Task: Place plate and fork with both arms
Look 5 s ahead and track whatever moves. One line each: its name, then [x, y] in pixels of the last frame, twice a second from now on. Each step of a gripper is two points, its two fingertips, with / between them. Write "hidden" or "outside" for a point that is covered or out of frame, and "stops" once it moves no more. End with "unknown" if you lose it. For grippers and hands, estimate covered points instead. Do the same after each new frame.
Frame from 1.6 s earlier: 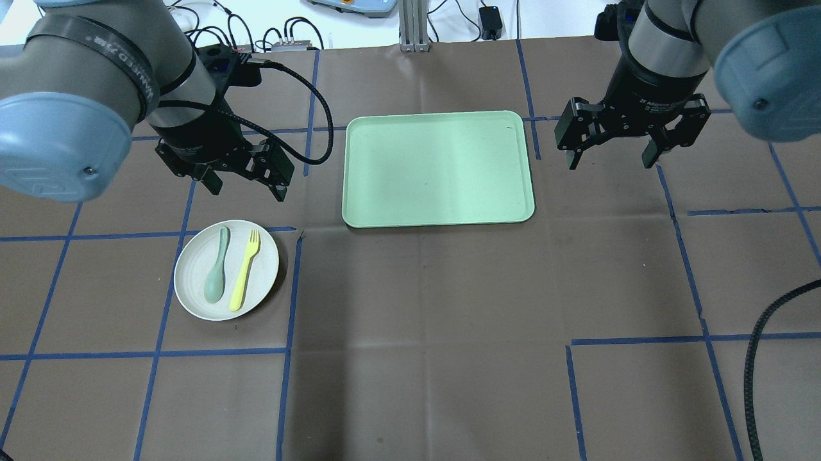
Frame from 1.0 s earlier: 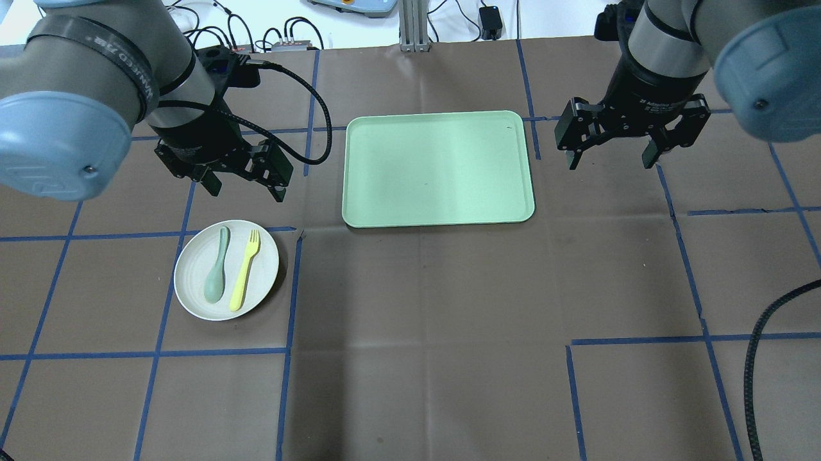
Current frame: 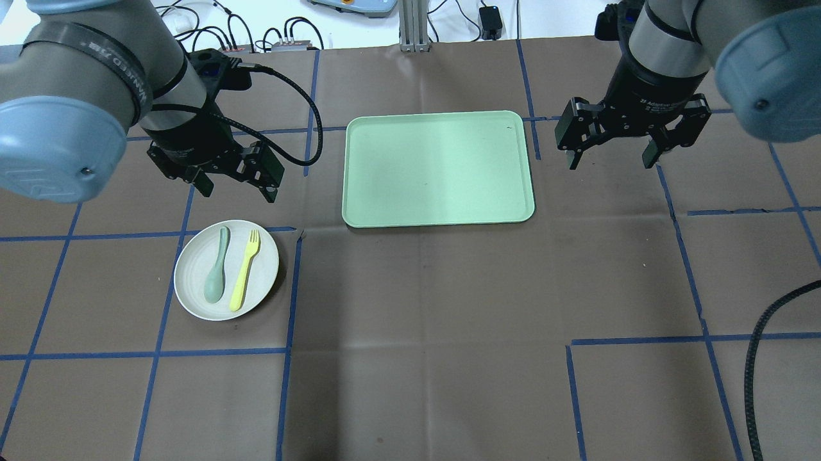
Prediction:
white round plate: [227, 270] [227, 270] [227, 270] [227, 270] [227, 270] [227, 270] [227, 270] [227, 270] [232, 266] [268, 236] [337, 191]
yellow fork: [245, 269] [245, 269] [245, 269] [245, 269] [245, 269] [245, 269] [245, 269] [245, 269] [250, 265] [286, 234] [354, 189]
pale green spoon: [217, 268] [217, 268] [217, 268] [217, 268] [217, 268] [217, 268] [217, 268] [217, 267] [221, 264] [256, 235] [325, 192]
robot's left gripper: [213, 192]/[271, 196] [195, 200]/[252, 201] [155, 211]/[207, 213] [136, 246]/[182, 247] [146, 268]/[185, 264] [156, 270]/[193, 265] [165, 271]/[195, 266] [181, 273]/[187, 272] [185, 268]/[186, 268] [220, 241]/[221, 241] [290, 195]/[291, 195]

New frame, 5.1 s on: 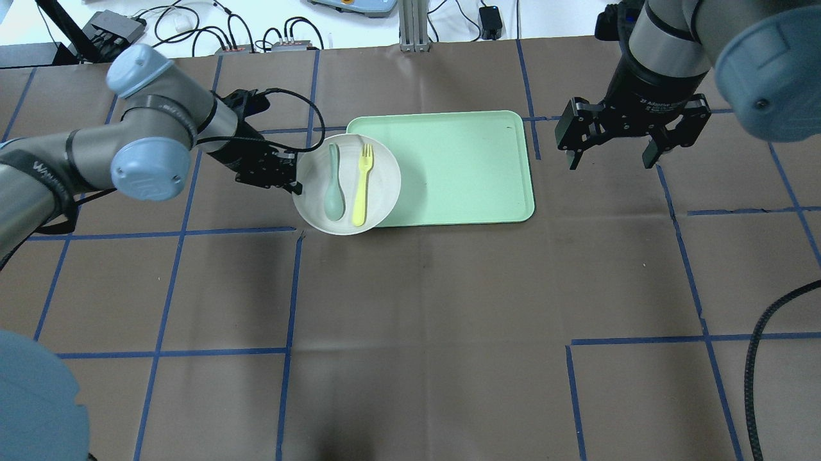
white round plate: [346, 184] [396, 167] [417, 159] [421, 160] stops
yellow fork: [363, 183] [410, 166] [430, 159] [434, 160] [436, 166] stops
pale green spoon: [335, 186] [384, 167] [404, 159] [408, 160] stops
robot's left gripper: [300, 189]/[301, 188] [357, 164]/[359, 163] [372, 159]/[373, 159] [373, 160]/[374, 160] [376, 165]/[379, 165] [361, 164]/[393, 157] [311, 157]/[357, 154] [248, 190]/[305, 191] [213, 208]/[275, 207] [210, 213]/[272, 212] [211, 216]/[273, 215]
robot's right gripper: [574, 164]/[643, 163] [574, 164]/[643, 163] [574, 164]/[643, 163] [574, 164]/[643, 163] [574, 164]/[643, 163] [574, 164]/[643, 162] [574, 158]/[643, 156] [565, 139]/[632, 138] [513, 111]/[575, 109] [445, 106]/[501, 107] [426, 121]/[474, 123]

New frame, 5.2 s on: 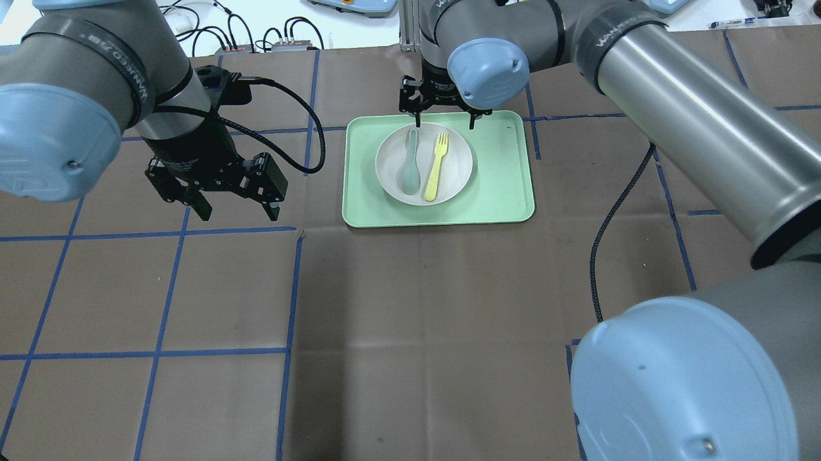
yellow fork: [436, 166] [436, 166] [436, 166] [436, 166] [436, 166] [436, 166] [435, 166] [435, 164] [433, 155] [447, 150] [483, 154]
robot's right gripper: [420, 128]/[466, 130] [426, 146]/[458, 146] [429, 154]/[452, 155] [431, 160]/[448, 161] [431, 166]/[449, 166] [431, 168]/[449, 169] [433, 168]/[447, 168] [436, 167]/[444, 167] [432, 156]/[440, 156] [449, 150]/[457, 150] [492, 153]/[500, 153]

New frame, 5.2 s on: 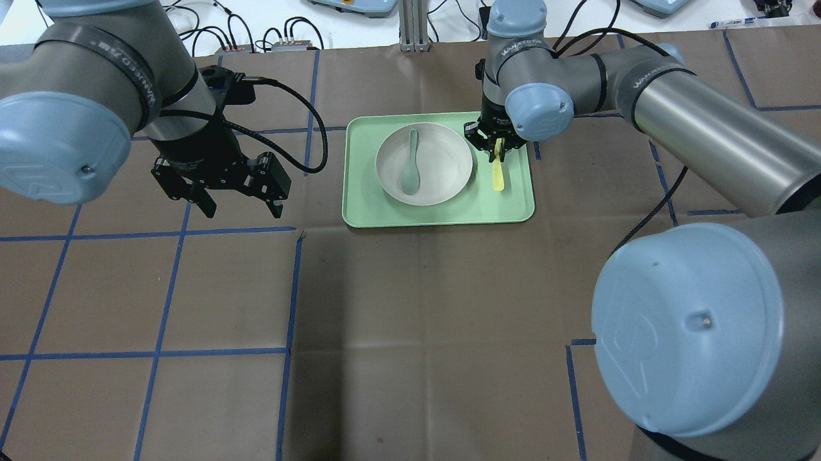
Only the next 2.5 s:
robot's right gripper: [495, 157]/[502, 157] [495, 162]/[502, 161] [490, 152]/[523, 151] [510, 133]/[560, 130] [553, 148]/[612, 143] [569, 171]/[635, 166]

